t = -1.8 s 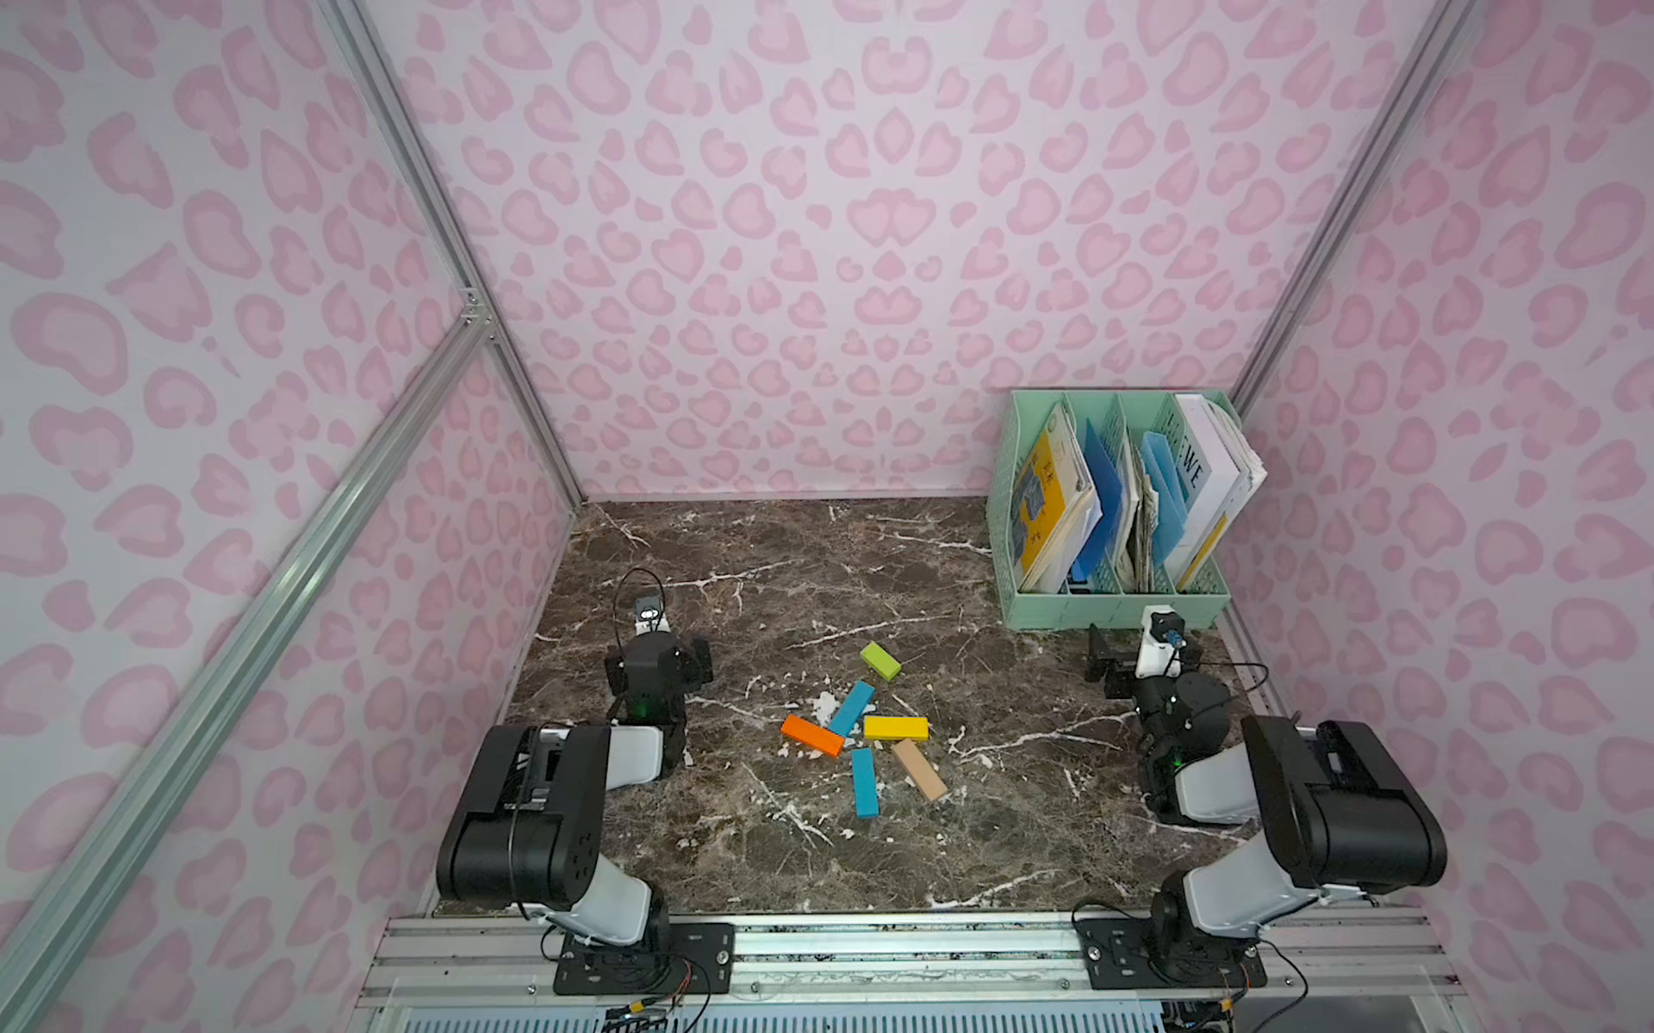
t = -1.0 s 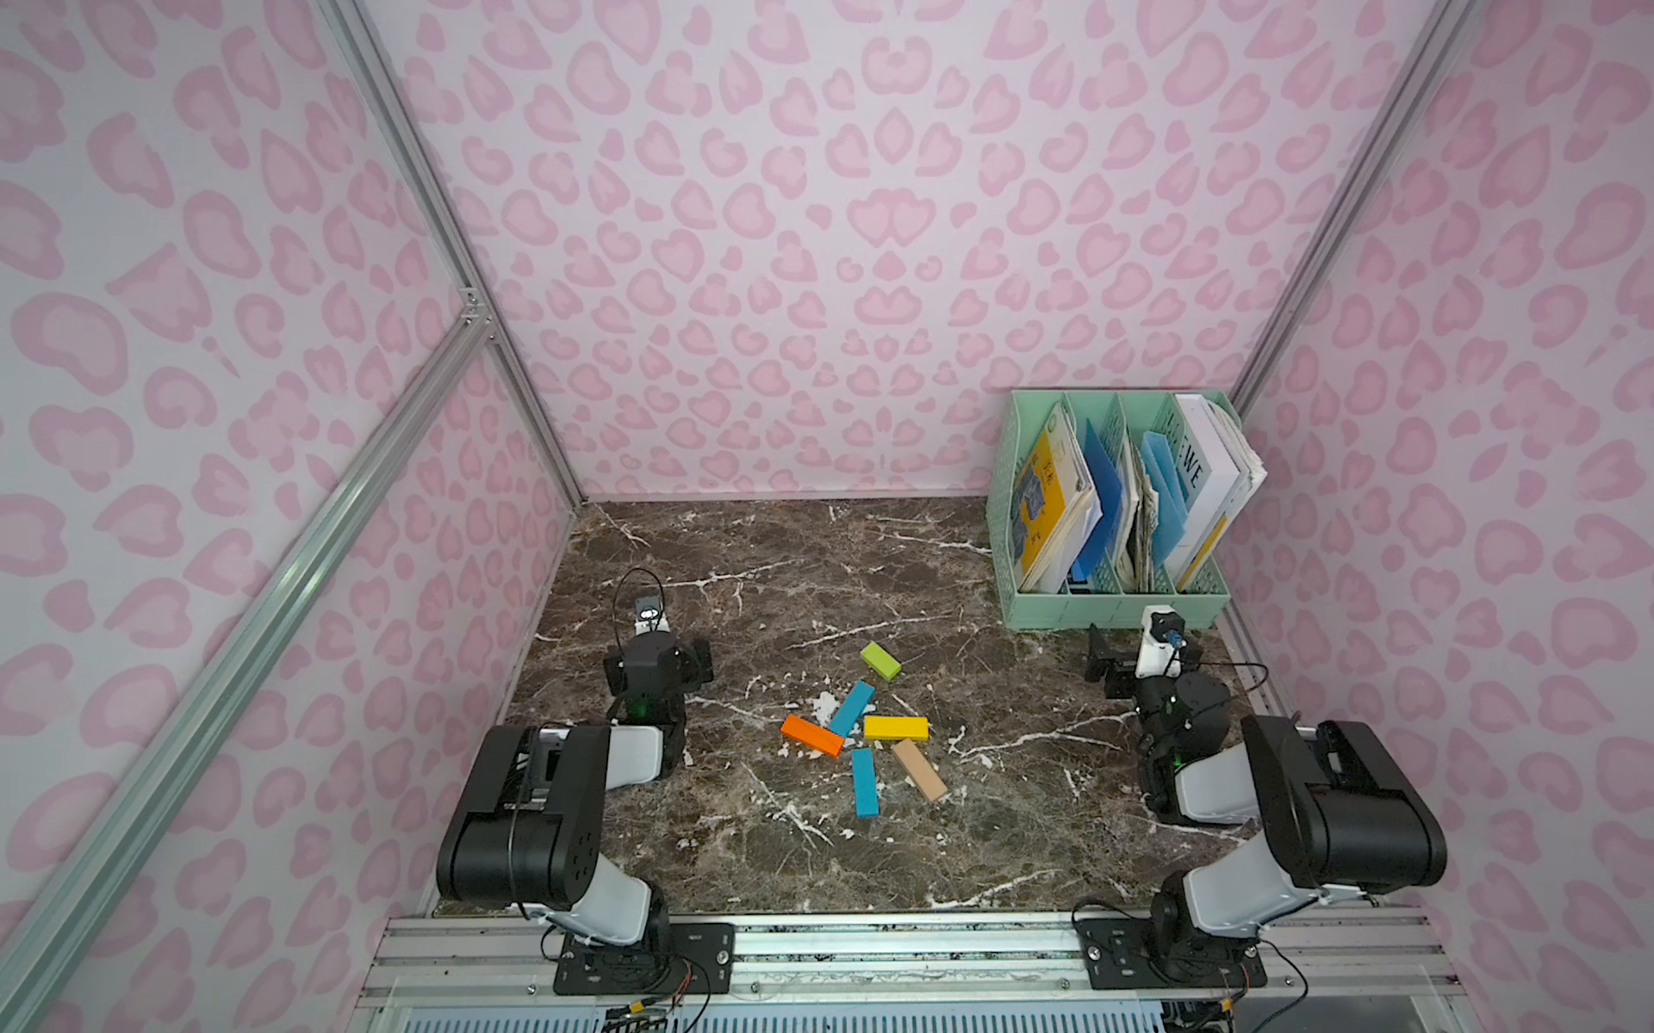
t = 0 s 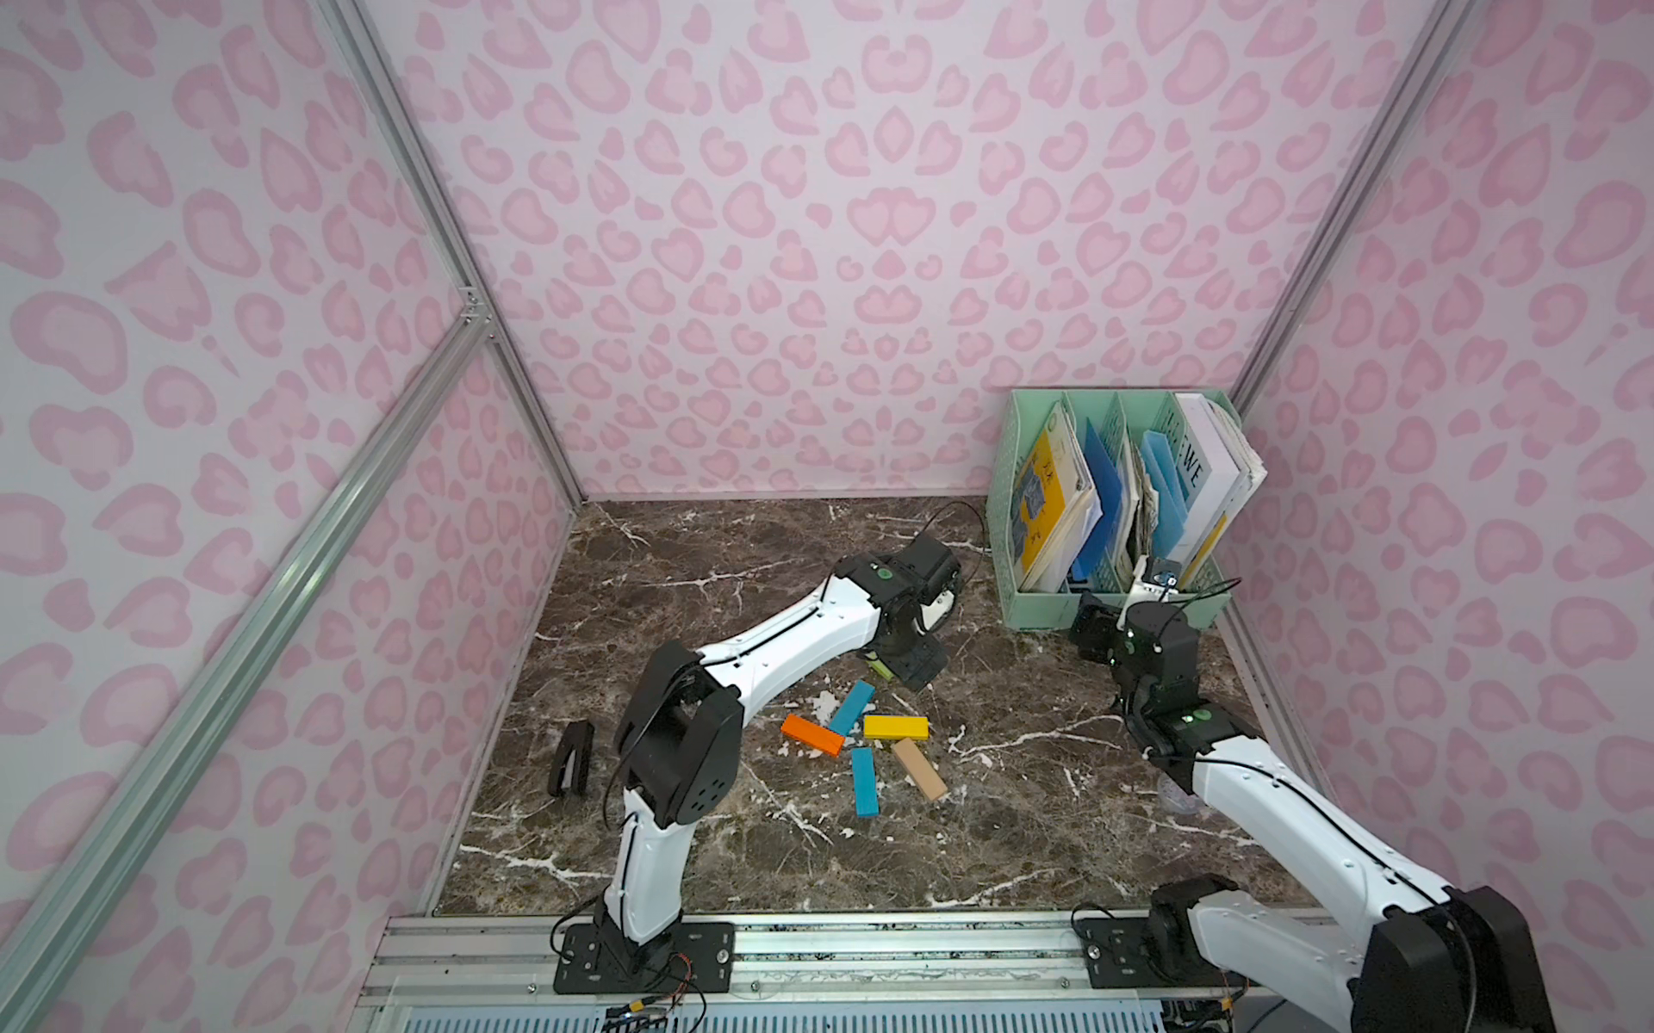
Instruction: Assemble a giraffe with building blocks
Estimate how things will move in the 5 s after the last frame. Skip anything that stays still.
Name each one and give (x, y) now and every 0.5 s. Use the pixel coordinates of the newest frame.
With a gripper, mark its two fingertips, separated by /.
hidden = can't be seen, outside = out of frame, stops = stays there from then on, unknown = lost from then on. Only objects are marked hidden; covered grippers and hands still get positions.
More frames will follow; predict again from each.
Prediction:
lime green block: (881, 661) (881, 661) (881, 661) hidden hidden hidden hidden hidden hidden (863, 612) (863, 612)
robot's left gripper: (879, 627)/(923, 666) (878, 648)/(921, 682) (869, 643)/(911, 672) (863, 650)/(901, 674) (866, 656)/(899, 675) (871, 625)/(902, 637) (855, 609)/(888, 615) (855, 611)/(887, 608) (849, 614)/(881, 611) (843, 615)/(892, 611) (770, 611)/(826, 598)
robot's right gripper: (1085, 596)/(1140, 610) (1086, 628)/(1138, 643) (1085, 645)/(1134, 658) (1096, 633)/(1147, 647) (1100, 629)/(1149, 643) (1095, 639)/(1144, 651) (1086, 644)/(1136, 655) (1080, 646)/(1129, 656) (1078, 648)/(1126, 658) (1072, 648)/(1120, 657) (902, 643)/(944, 639)

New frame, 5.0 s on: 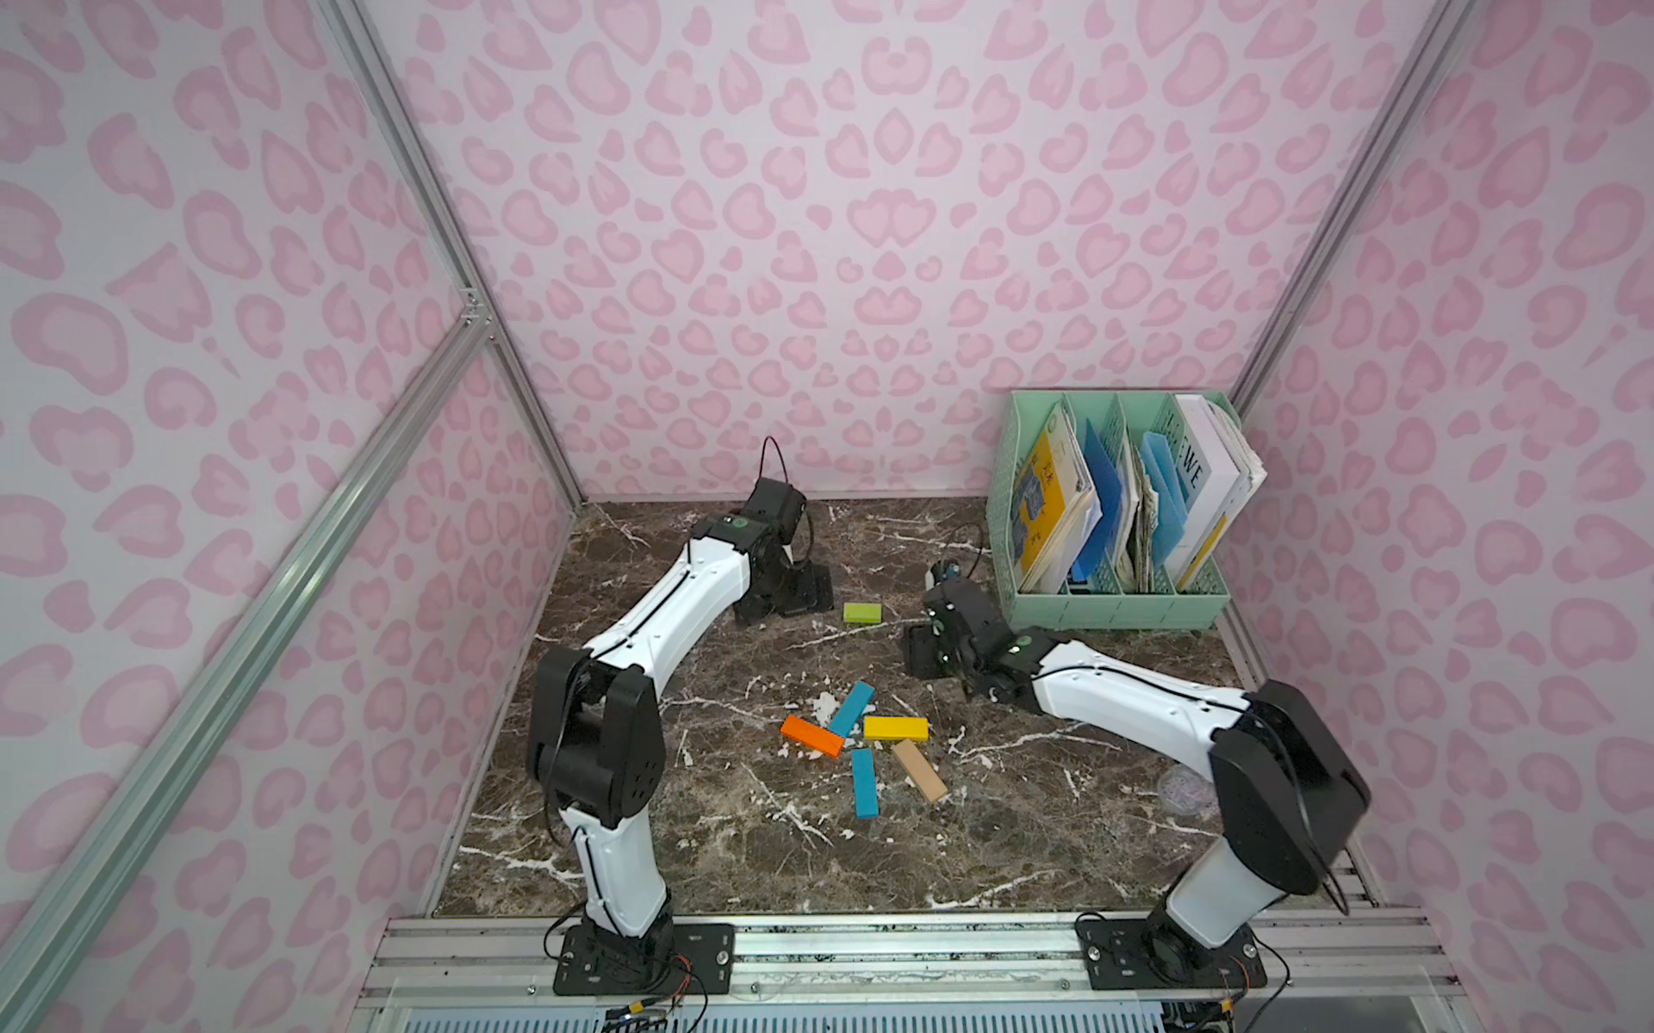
long blue block: (850, 708) (850, 708) (847, 722) (845, 728) (846, 729) (848, 731) (861, 692) (872, 661) stops
robot's left gripper: (770, 611)/(826, 598) (711, 623)/(767, 603) (680, 624)/(732, 597) stops
robot's right gripper: (902, 643)/(944, 639) (832, 659)/(866, 668) (828, 679)/(863, 689) (822, 696)/(858, 705) (814, 721)/(848, 732) (828, 730)/(861, 741) (842, 731)/(861, 736) (871, 660)/(889, 661) stops

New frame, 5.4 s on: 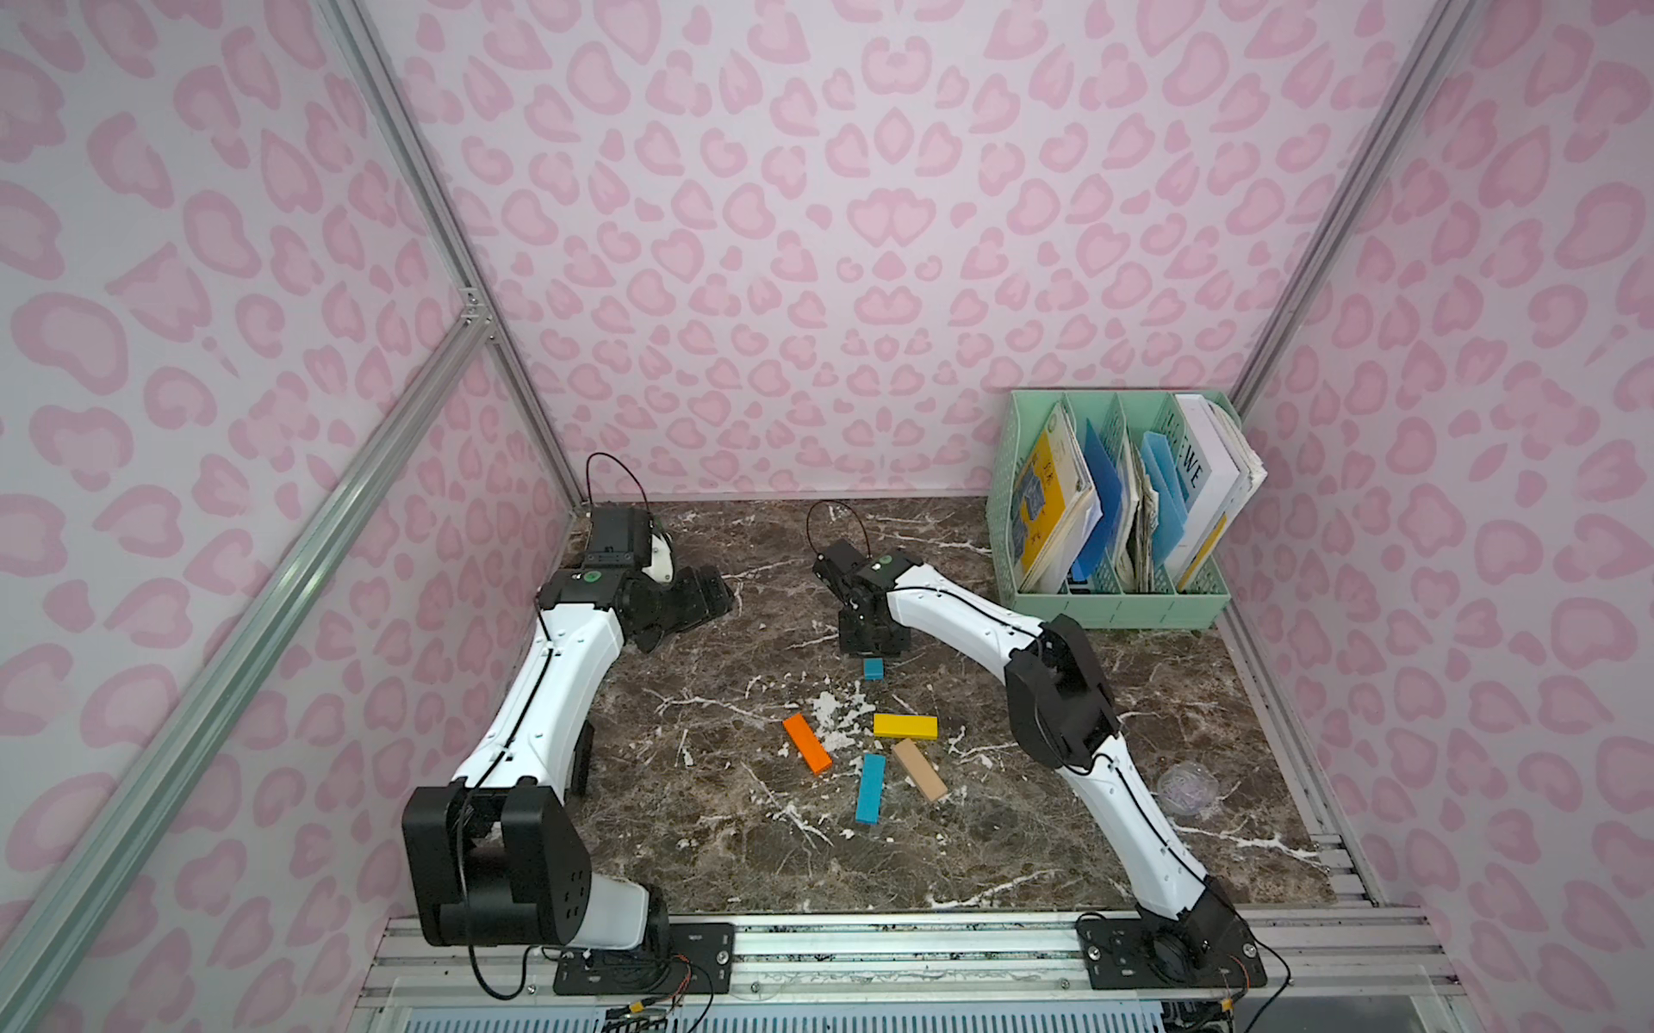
long blue block: (868, 788) (868, 788) (868, 788) (868, 788) (868, 788) (868, 790) (868, 790) (864, 755) (864, 716) (869, 705) (870, 704)
robot's right gripper: (863, 651)/(881, 650) (863, 646)/(881, 646) (863, 643)/(880, 643) (839, 632)/(882, 627) (848, 723)/(888, 712) (840, 796)/(877, 790) (852, 801)/(882, 798) (841, 762)/(860, 762) (855, 714)/(874, 714) stops

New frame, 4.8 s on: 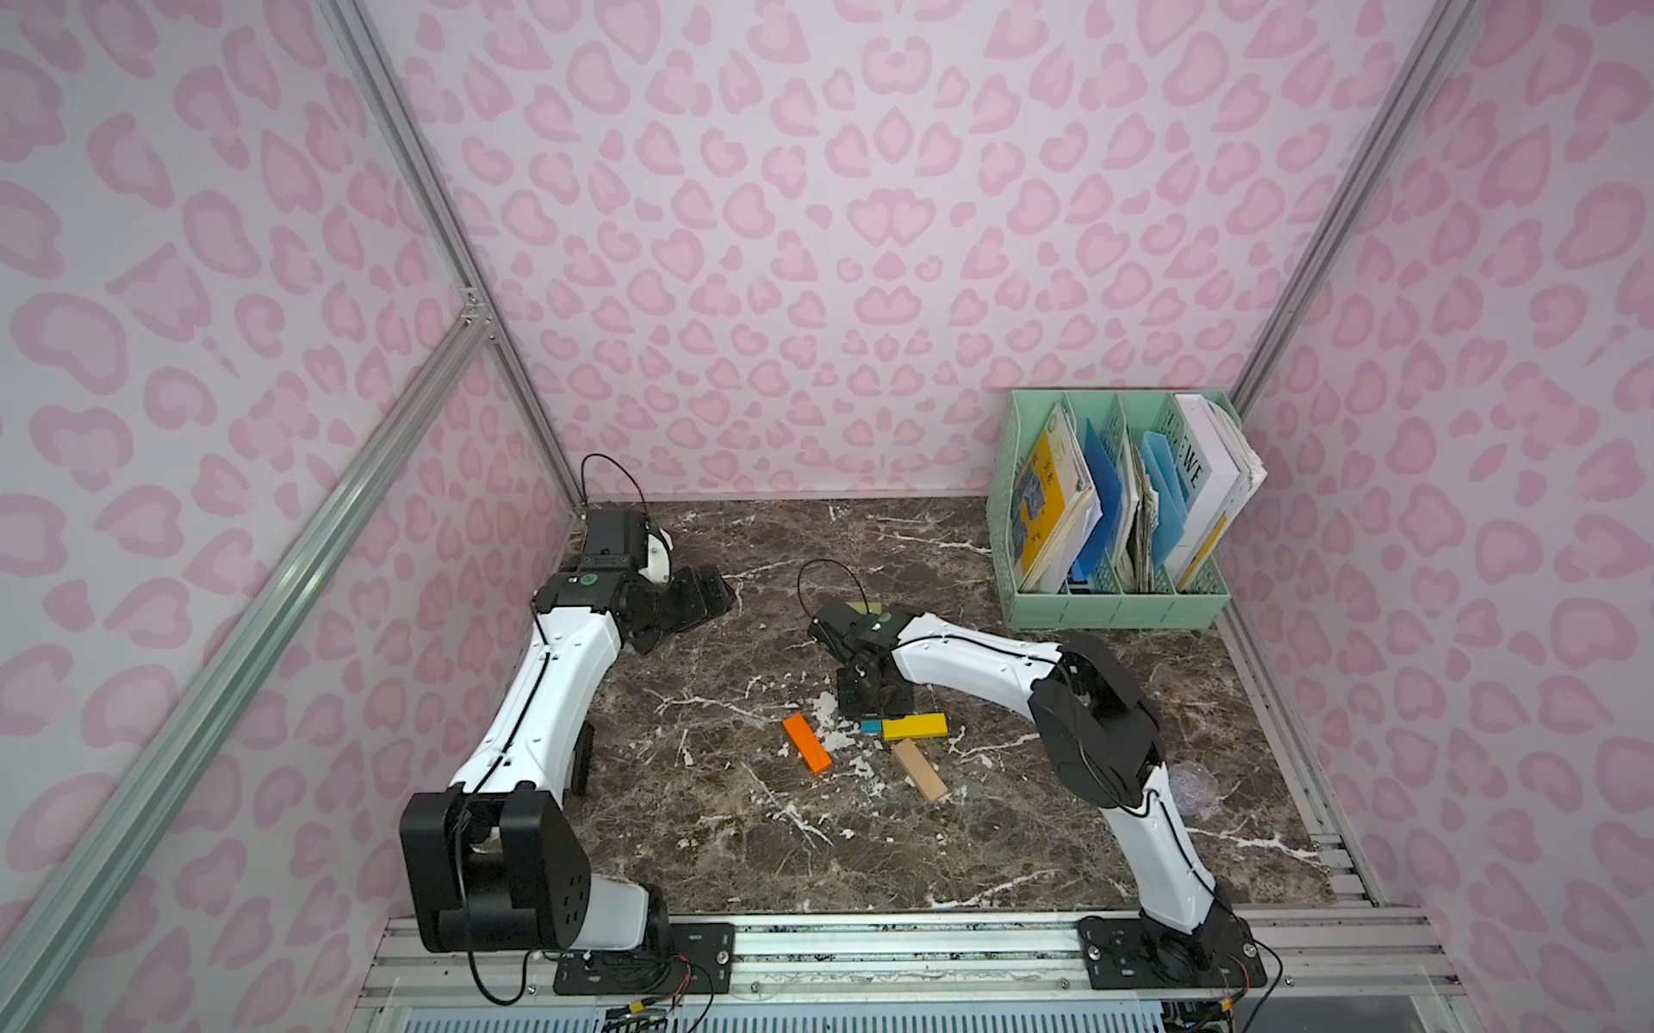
robot's right gripper: (858, 711)/(882, 711) (857, 705)/(877, 704) (863, 705)/(882, 705) (862, 703)/(882, 703) (847, 696)/(890, 696) (888, 674)/(935, 670) (926, 750)/(971, 747) (921, 755)/(965, 753) (916, 740)/(960, 739) stops

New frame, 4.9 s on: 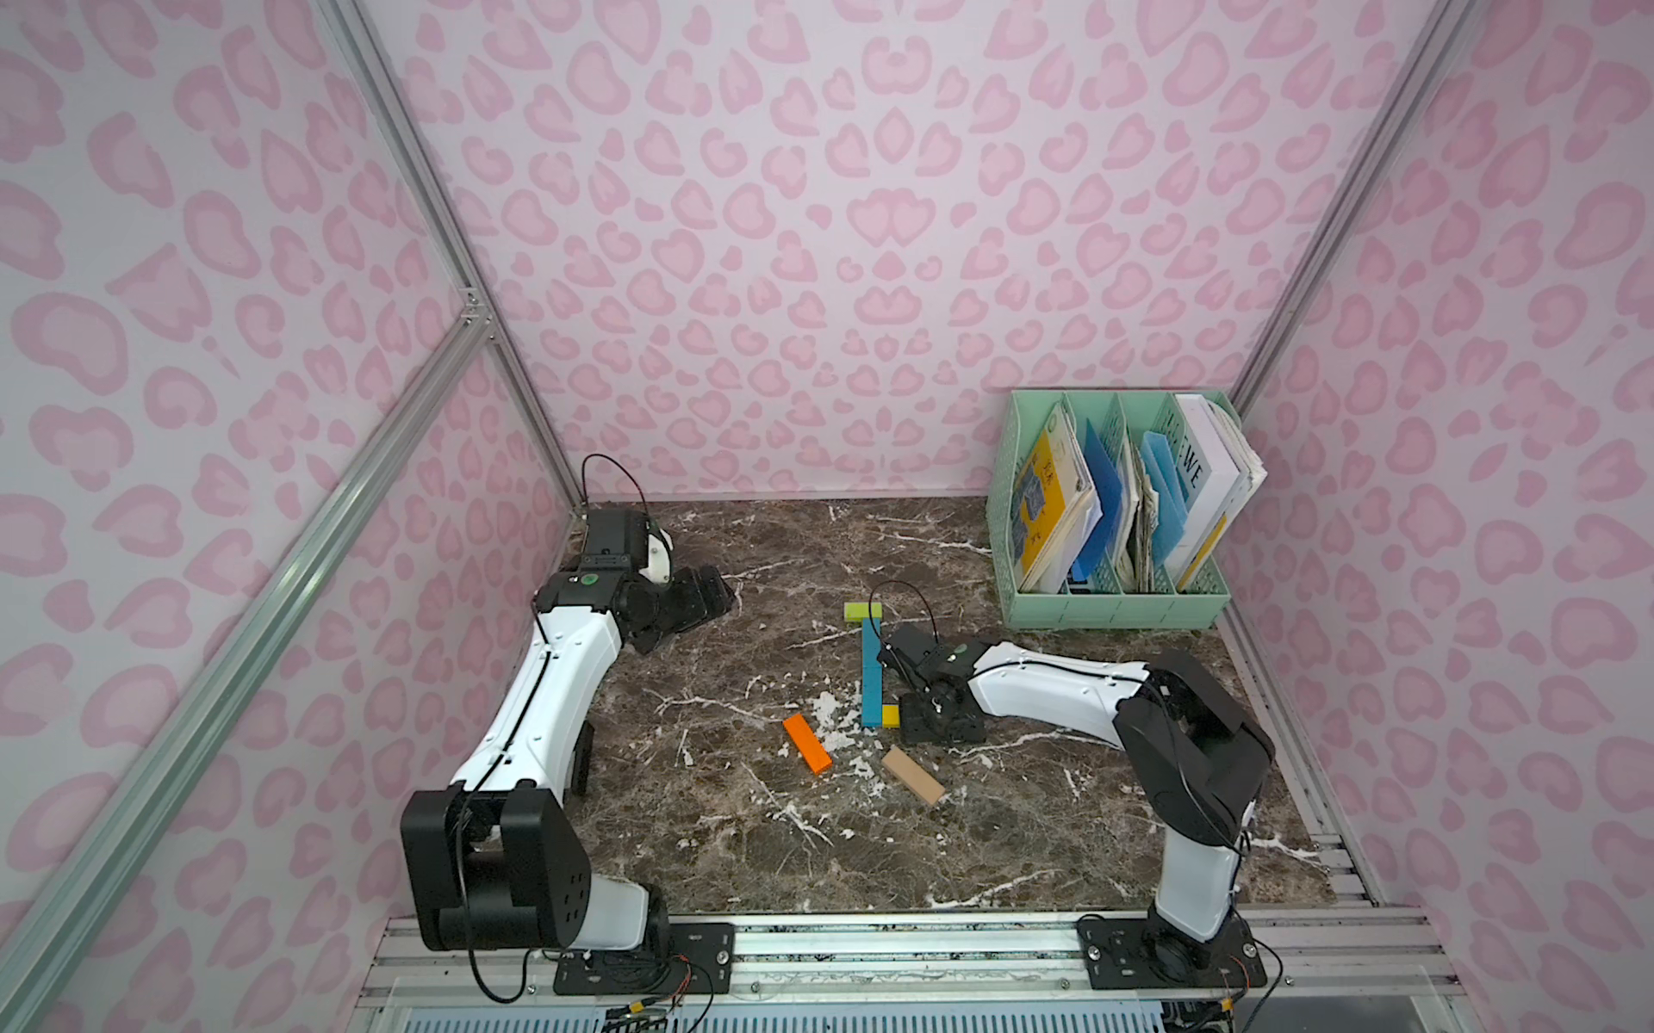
robot's right gripper: (912, 736)/(956, 734) (881, 736)/(926, 727) (882, 784)/(924, 770) (899, 789)/(932, 780) (920, 768)/(956, 762) (924, 766)/(960, 761) (916, 772)/(951, 766) (912, 783)/(943, 777) (933, 786)/(954, 782) stops

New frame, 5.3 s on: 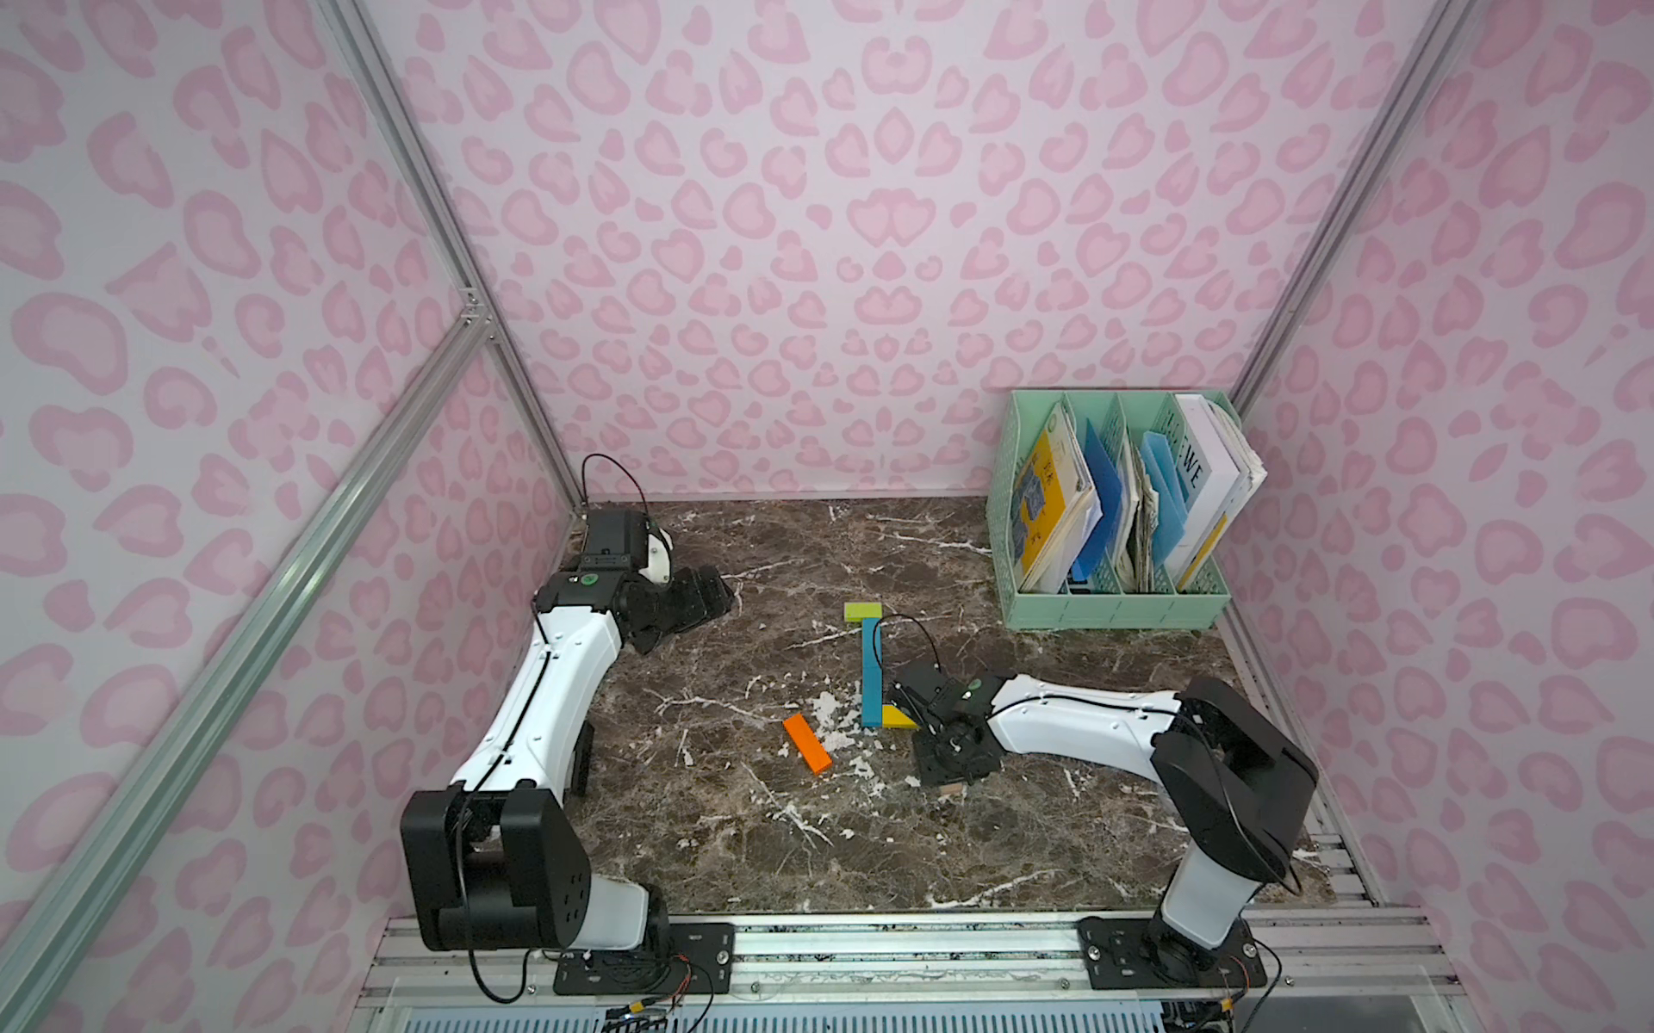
orange block: (806, 744) (806, 744) (806, 744) (806, 744) (806, 744) (805, 749) (808, 767) (825, 786) (844, 791) stops
robot's left gripper: (680, 620)/(729, 593) (680, 620)/(729, 594) (685, 623)/(735, 597) (763, 693)/(809, 671) (784, 734)/(820, 709) (790, 760)/(825, 735) (805, 762)/(818, 756) (816, 784)/(839, 791) (842, 771)/(864, 781) (817, 797)/(856, 815) (833, 800)/(855, 809)
robot's right gripper: (935, 771)/(957, 767) (934, 769)/(955, 765) (922, 770)/(967, 762) (981, 677)/(1027, 681) (994, 698)/(1037, 702) (999, 712)/(1040, 715) (1001, 712)/(1040, 715) (1003, 714)/(1042, 717) (1012, 712)/(1052, 716) stops

